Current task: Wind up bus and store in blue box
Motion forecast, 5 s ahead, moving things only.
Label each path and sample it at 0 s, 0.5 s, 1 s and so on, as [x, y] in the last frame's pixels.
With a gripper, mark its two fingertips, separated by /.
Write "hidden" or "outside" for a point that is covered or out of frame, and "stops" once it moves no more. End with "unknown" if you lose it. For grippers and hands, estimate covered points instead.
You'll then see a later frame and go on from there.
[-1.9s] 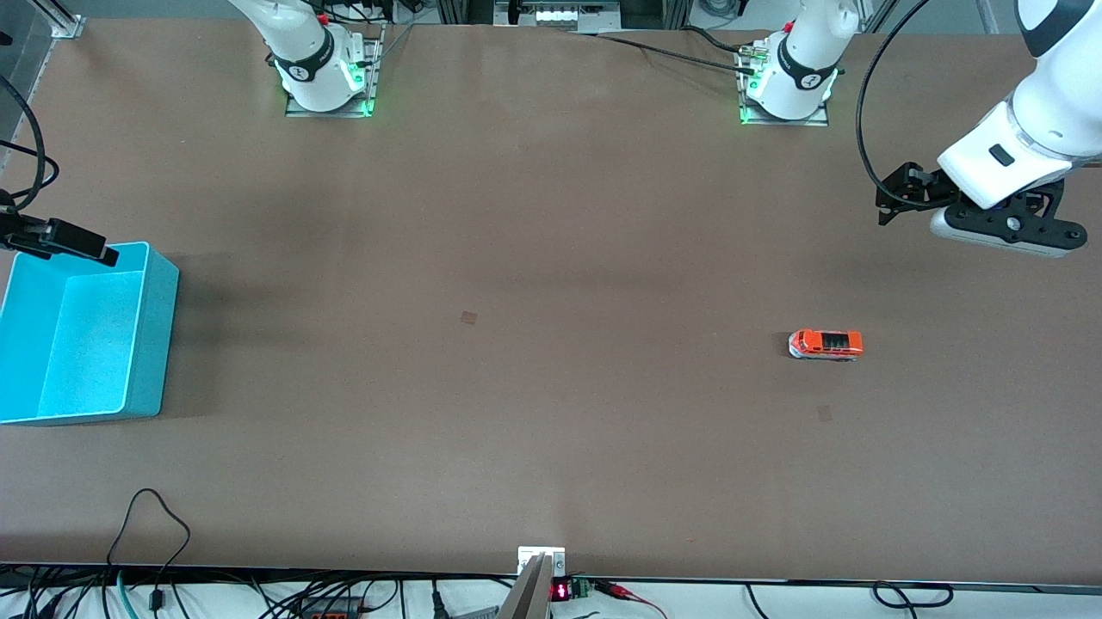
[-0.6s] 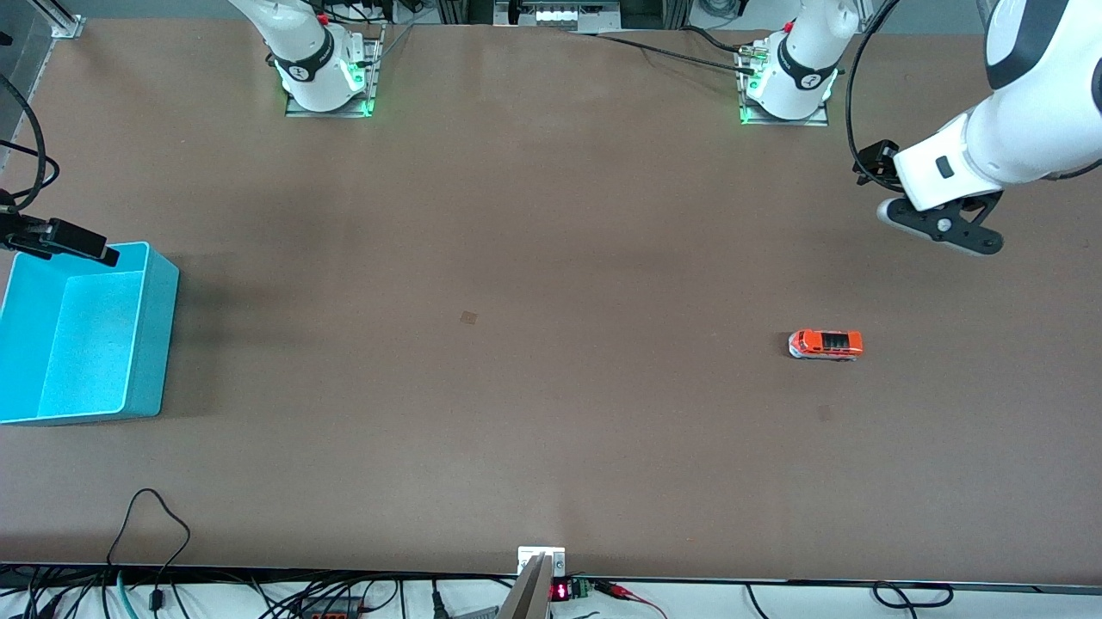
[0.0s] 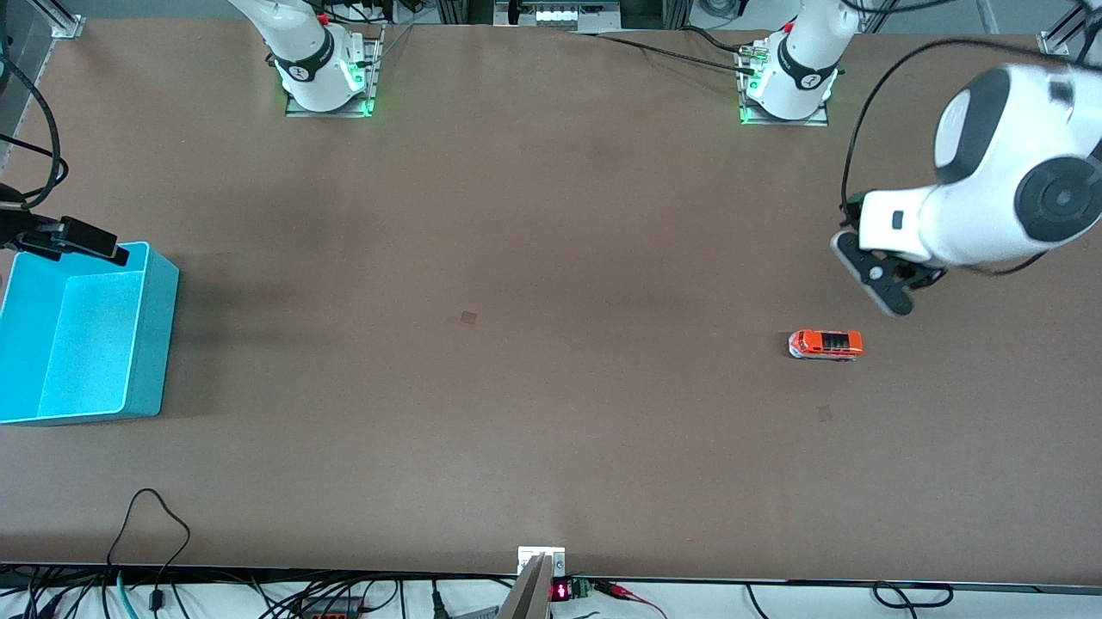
orange toy bus: [825, 344] [825, 344] [825, 344] [825, 344] [827, 346] [837, 346] [870, 348] [904, 350] [905, 351] [851, 351] [731, 351]
robot's left gripper: [847, 223]/[885, 268] [843, 300]/[856, 349] [839, 318]/[849, 364] [831, 326]/[839, 363] [830, 334]/[834, 356] [830, 334]/[835, 356] [877, 336]/[883, 358] [913, 337]/[919, 359] [915, 333]/[923, 362] [917, 327]/[929, 371] [924, 314]/[937, 360]
robot's right gripper: [62, 254]/[122, 259] [70, 253]/[131, 256] [74, 243]/[137, 246] stops

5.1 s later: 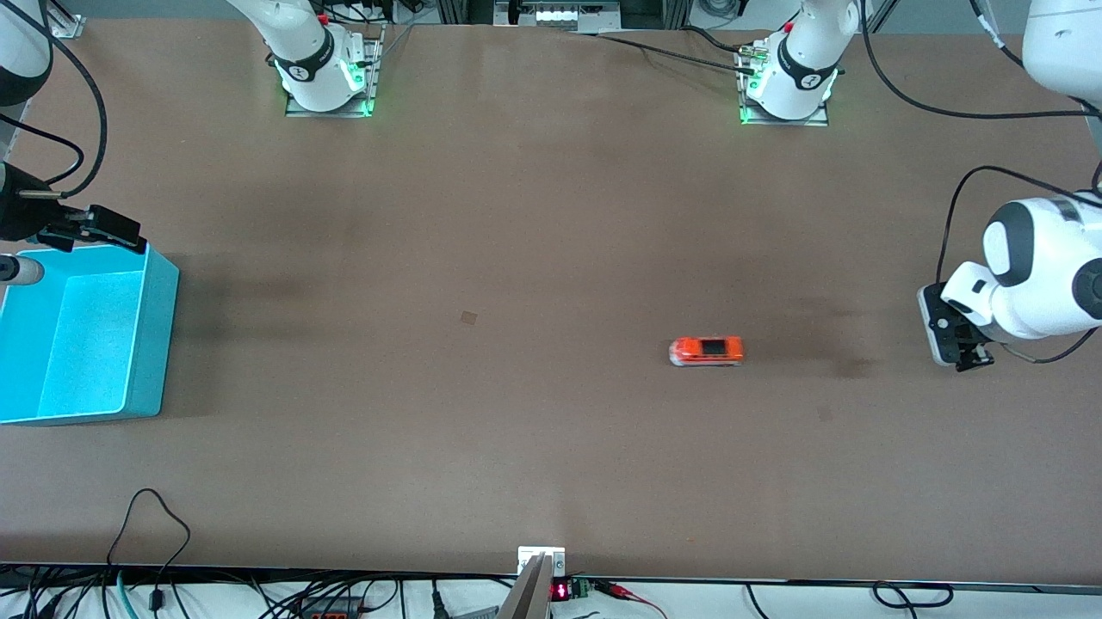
orange toy bus: [706, 351] [527, 352] [352, 354] [199, 356] stops
robot's left gripper: [930, 307]/[943, 354] [958, 264]/[984, 311] [972, 237]/[1014, 282] [940, 226]/[994, 261] [905, 243]/[972, 260] [919, 232]/[989, 232] [908, 226]/[977, 228] [891, 224]/[960, 228] stops
robot's right gripper: [73, 245]/[140, 247] [84, 252]/[149, 254] [87, 253]/[151, 255] [96, 258]/[159, 260] [105, 255]/[167, 250] [121, 289]/[172, 261] [155, 323]/[181, 278] [169, 349]/[186, 304] [178, 365]/[195, 320] [185, 374]/[201, 330] [195, 377]/[210, 335]

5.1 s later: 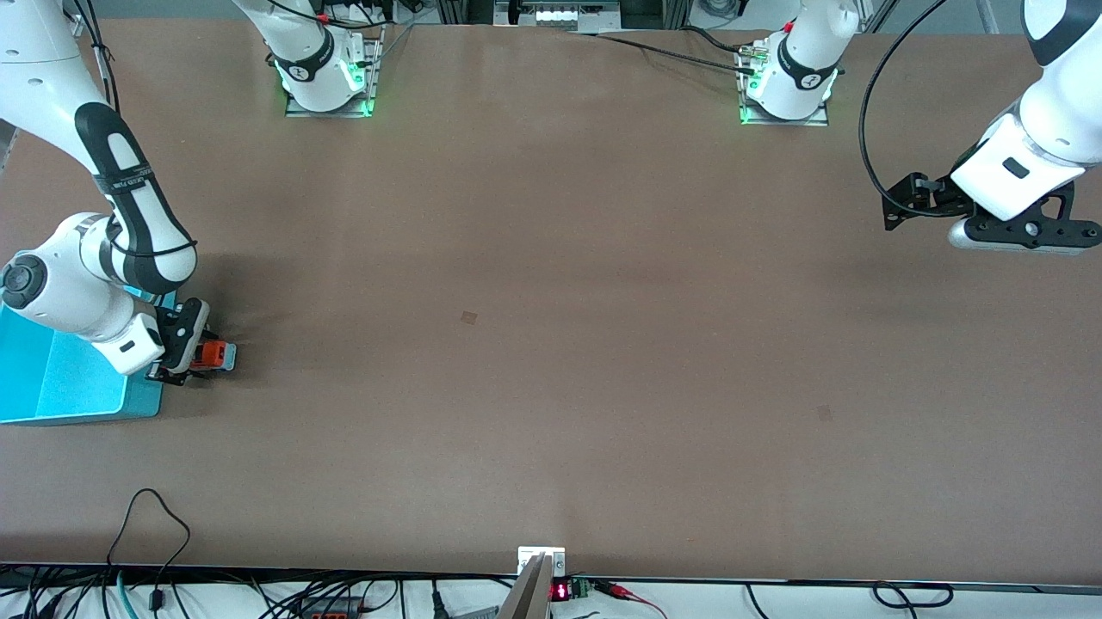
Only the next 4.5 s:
orange toy bus: [196, 356] [196, 356] [217, 370] [157, 347] [71, 306] [80, 302] [96, 298] stops
robot's right gripper: [198, 375]/[211, 338] [199, 370]/[209, 345] [214, 384]/[232, 360] [160, 362]/[187, 343] [48, 311]/[80, 303] [73, 315]/[101, 312] [89, 305]/[114, 306] [90, 304]/[115, 305] [58, 308]/[103, 307] [3, 309]/[62, 301]

